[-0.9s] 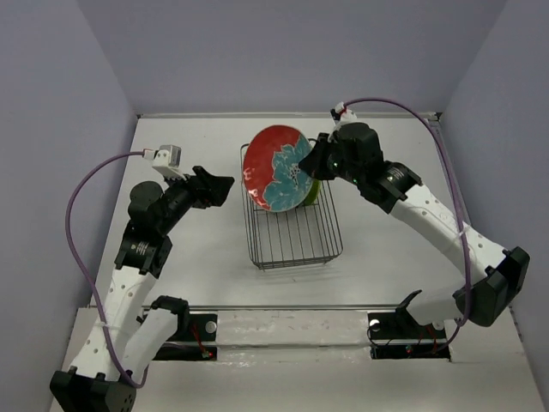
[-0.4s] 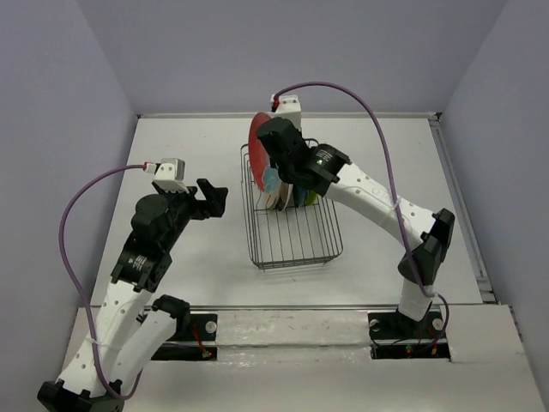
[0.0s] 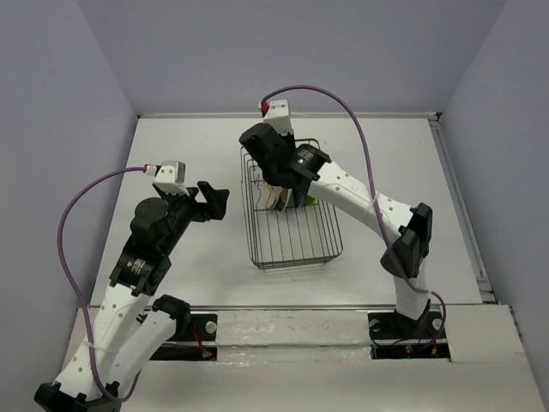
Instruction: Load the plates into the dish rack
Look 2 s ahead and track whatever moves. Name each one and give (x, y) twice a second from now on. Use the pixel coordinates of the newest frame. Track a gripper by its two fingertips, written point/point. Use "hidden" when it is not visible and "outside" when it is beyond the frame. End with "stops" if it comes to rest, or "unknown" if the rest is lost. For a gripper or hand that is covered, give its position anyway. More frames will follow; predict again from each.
red plate with teal flower: (270, 161) (268, 171) (266, 173) stops
robot's right gripper: (285, 148)/(285, 148) (276, 163)/(276, 162) (270, 164)/(275, 164) (262, 168)/(279, 166) (315, 168)/(347, 165)

